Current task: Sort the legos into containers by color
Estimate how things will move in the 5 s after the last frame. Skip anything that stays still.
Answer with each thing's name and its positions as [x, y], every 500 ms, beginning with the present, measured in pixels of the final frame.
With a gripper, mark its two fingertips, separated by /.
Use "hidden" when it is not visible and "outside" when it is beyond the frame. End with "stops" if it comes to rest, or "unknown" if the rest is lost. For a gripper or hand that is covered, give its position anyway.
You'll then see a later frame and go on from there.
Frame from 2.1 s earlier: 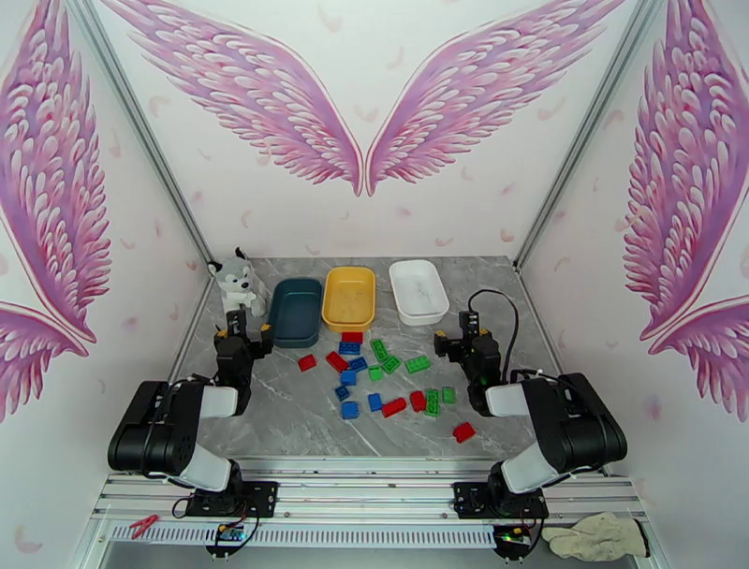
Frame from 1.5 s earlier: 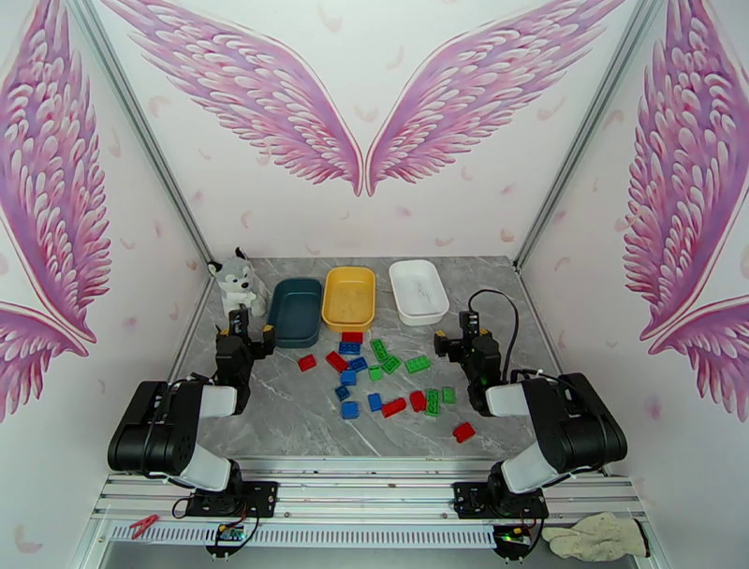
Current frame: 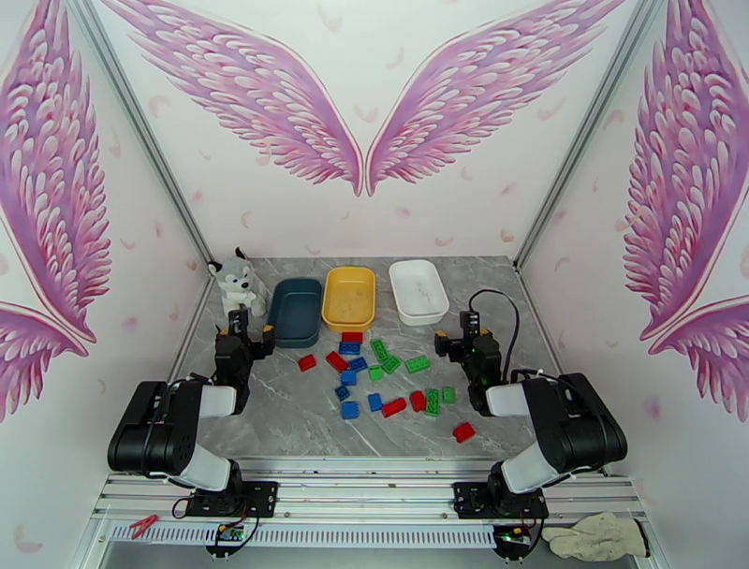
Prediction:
left gripper: [225, 330]/[269, 325] [211, 324]/[259, 313] [227, 321]/[261, 314] [254, 331]/[281, 326] [287, 337]/[312, 331] [314, 339]/[340, 334] [334, 345]/[359, 344] [347, 349]/[372, 349] [351, 346]/[376, 347] stops
right gripper: [440, 333]/[485, 329] [454, 319]/[504, 323] [460, 320]/[493, 330] [449, 336]/[472, 337] [421, 346]/[437, 338] [404, 357]/[415, 346] [404, 365]/[417, 352] [404, 362]/[418, 349] [405, 337]/[417, 326] [406, 313]/[416, 303] [409, 299]/[418, 289]

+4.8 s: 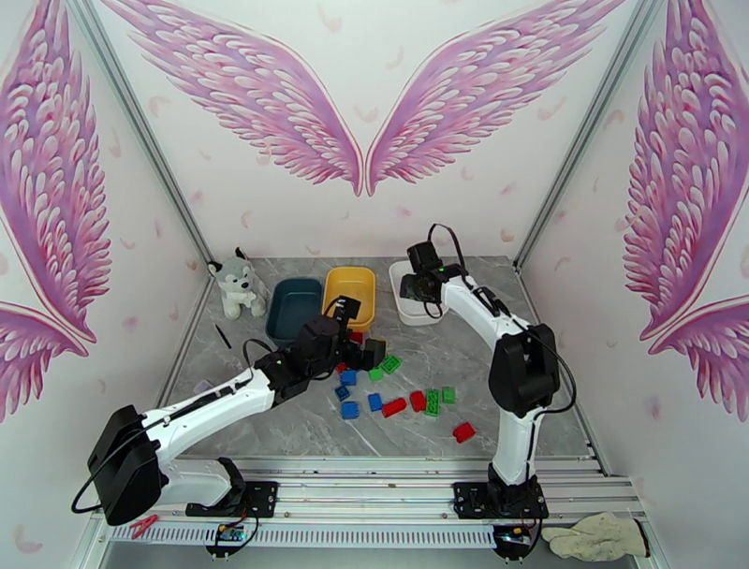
long green lego brick: [379, 350] [379, 350] [379, 350] hidden hidden hidden hidden hidden hidden hidden [406, 295]
left gripper: [356, 342]/[383, 343] [339, 343]/[365, 343] [316, 335]/[339, 334] [316, 335]/[341, 333] [323, 339]/[348, 338] [330, 343]/[355, 343] [337, 348]/[362, 348] [342, 348]/[367, 350] [348, 348]/[372, 352] [347, 346]/[371, 351] [319, 338]/[344, 338]
right gripper: [407, 296]/[415, 288] [412, 303]/[423, 291] [380, 347]/[393, 336] [367, 357]/[385, 344] [373, 353]/[389, 342] [378, 349]/[392, 340] [384, 345]/[396, 337] [385, 338]/[396, 328] [386, 330]/[397, 320] [384, 332]/[396, 320] [370, 369]/[385, 357]

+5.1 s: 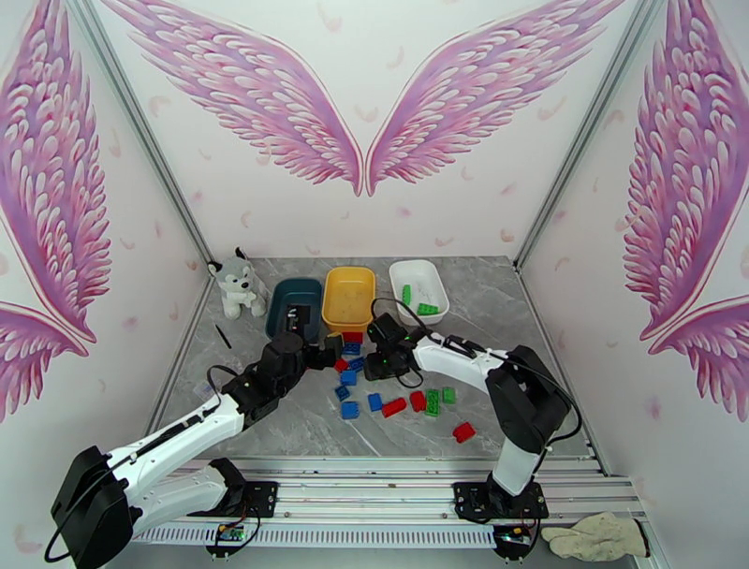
left gripper: [314, 336]/[338, 335] [315, 336]/[339, 335] [316, 337]/[342, 336] [329, 343]/[354, 344] [339, 347]/[363, 350] [335, 345]/[360, 347] [331, 342]/[357, 343] [329, 341]/[354, 341] [328, 341]/[354, 341] [331, 343]/[357, 343] [345, 347]/[371, 353]
right gripper: [367, 377]/[383, 364] [364, 379]/[383, 368] [366, 377]/[382, 370] [380, 357]/[394, 350] [390, 343]/[403, 336] [387, 356]/[400, 345] [384, 368]/[396, 355] [382, 374]/[395, 360] [384, 371]/[396, 360] [391, 364]/[404, 355] [400, 341]/[412, 332]

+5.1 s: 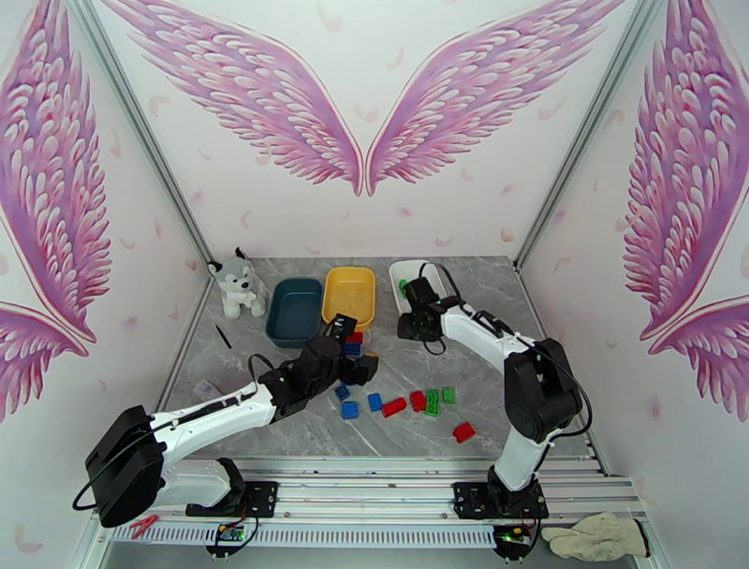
medium green lego brick: hidden [409, 290] [407, 302] stops
small green lego brick: [448, 395] [448, 395] [448, 395] [448, 395] [449, 396] [450, 397] [448, 391] [437, 354] [426, 318] [405, 296] [405, 296]
left gripper: [349, 348]/[374, 355] [366, 354]/[390, 365] [361, 348]/[386, 358] [355, 347]/[380, 354] [354, 347]/[380, 354] [354, 347]/[379, 354] [354, 347]/[379, 354] [354, 348]/[380, 355] [355, 348]/[381, 356] [355, 348]/[380, 356] [336, 341]/[362, 341]
right gripper: [401, 336]/[413, 327] [404, 291]/[416, 283] [416, 323]/[427, 310] [431, 368]/[444, 357] [435, 378]/[449, 371] [439, 387]/[454, 386] [440, 387]/[455, 390] [429, 347]/[445, 351] [418, 307]/[435, 312] [412, 292]/[429, 296] [428, 356]/[446, 357]

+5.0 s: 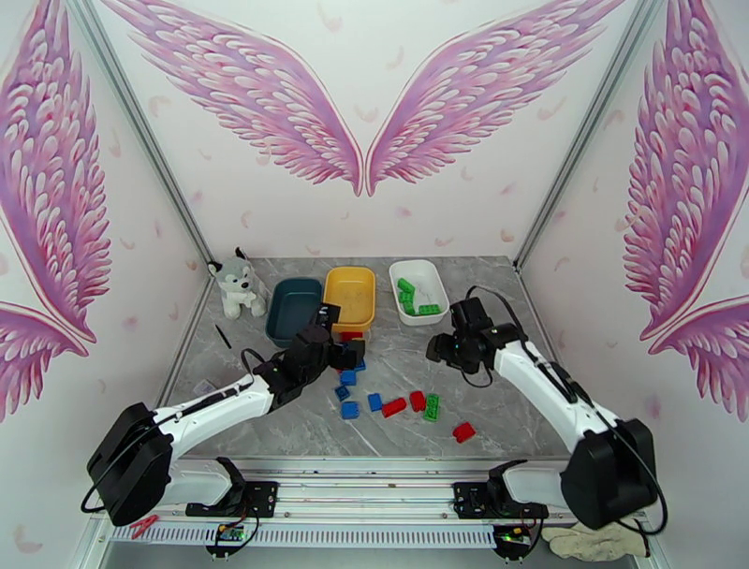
long green lego brick: [431, 407] [431, 407] hidden hidden [431, 407] hidden hidden [423, 297] [426, 296] stops
left gripper: [336, 341]/[362, 341] [333, 337]/[357, 336] [334, 337]/[358, 336] [334, 337]/[358, 336] [340, 341]/[364, 341] [363, 351]/[388, 357] [356, 347]/[381, 352] [348, 345]/[373, 348] [336, 348]/[361, 350] [324, 351]/[348, 352] [323, 357]/[347, 358]
right gripper: [428, 356]/[446, 357] [426, 397]/[447, 396] [419, 417]/[442, 413] [419, 414]/[442, 411] [423, 403]/[439, 403] [423, 364]/[439, 364] [414, 325]/[433, 325] [405, 300]/[427, 299] [402, 322]/[420, 317] [398, 345]/[413, 336] [395, 355]/[409, 345]

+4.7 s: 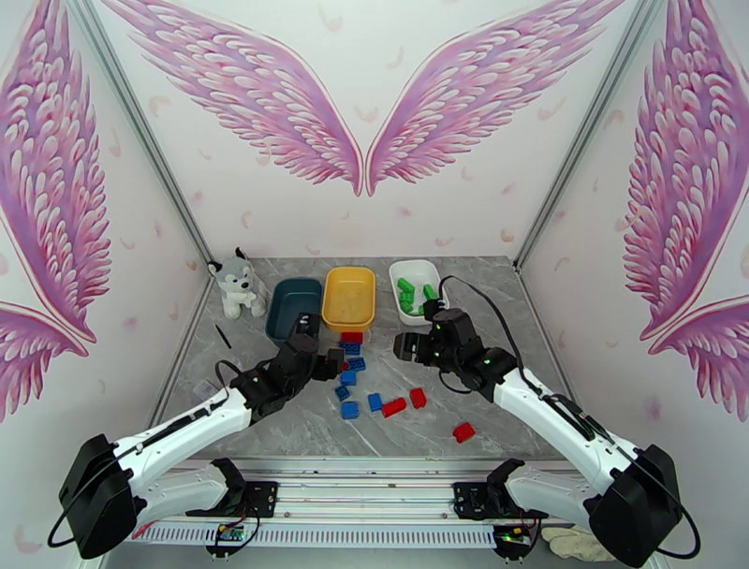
small blue lego brick: [348, 378] hidden hidden hidden hidden hidden hidden hidden hidden hidden [358, 301]
left gripper: [320, 352]/[343, 352] [325, 359]/[350, 361] [331, 366]/[356, 370] [337, 373]/[363, 378] [338, 375]/[360, 379] [339, 377]/[357, 379] [336, 362]/[353, 364] [335, 301]/[352, 303] [345, 299]/[369, 300] [339, 350]/[364, 352] [335, 403]/[361, 408]
right gripper: [397, 354]/[411, 343] [394, 356]/[408, 346] [392, 359]/[406, 349] [390, 362]/[404, 351] [388, 364]/[402, 353] [386, 365]/[400, 355] [385, 364]/[399, 354] stops

